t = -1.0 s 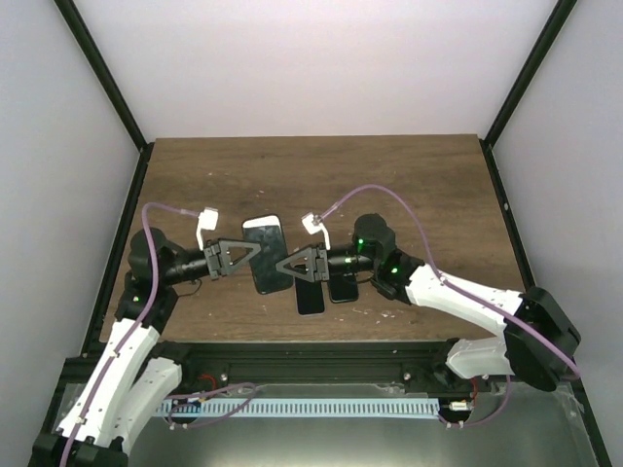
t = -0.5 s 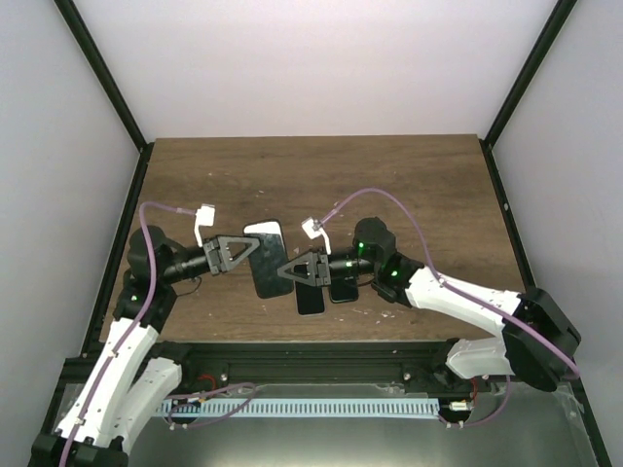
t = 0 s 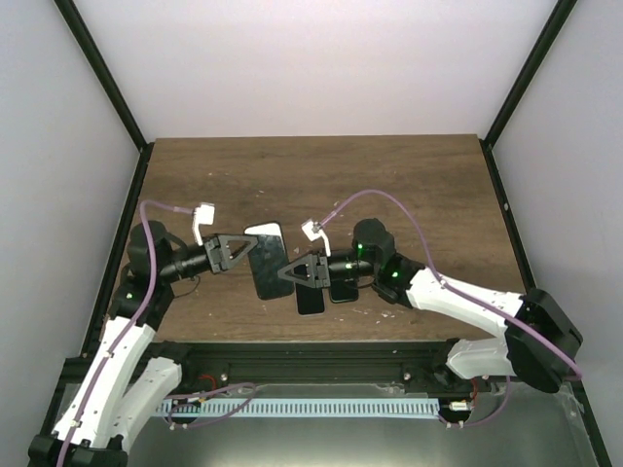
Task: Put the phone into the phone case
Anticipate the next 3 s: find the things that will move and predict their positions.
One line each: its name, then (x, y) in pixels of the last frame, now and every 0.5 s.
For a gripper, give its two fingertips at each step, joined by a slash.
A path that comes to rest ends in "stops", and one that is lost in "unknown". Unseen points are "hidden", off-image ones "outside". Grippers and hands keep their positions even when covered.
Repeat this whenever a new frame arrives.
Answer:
black phone in case: (270, 261) (270, 269) (266, 280) stops
robot's left gripper: (253, 239)/(257, 240) (217, 229)/(242, 230) (209, 235)/(236, 236) stops
robot's right gripper: (279, 273)/(280, 272) (280, 282)/(282, 282) (268, 288)/(270, 288) (267, 290)/(270, 291) (270, 291)/(277, 293) (270, 265)/(295, 271) (305, 233)/(336, 235)

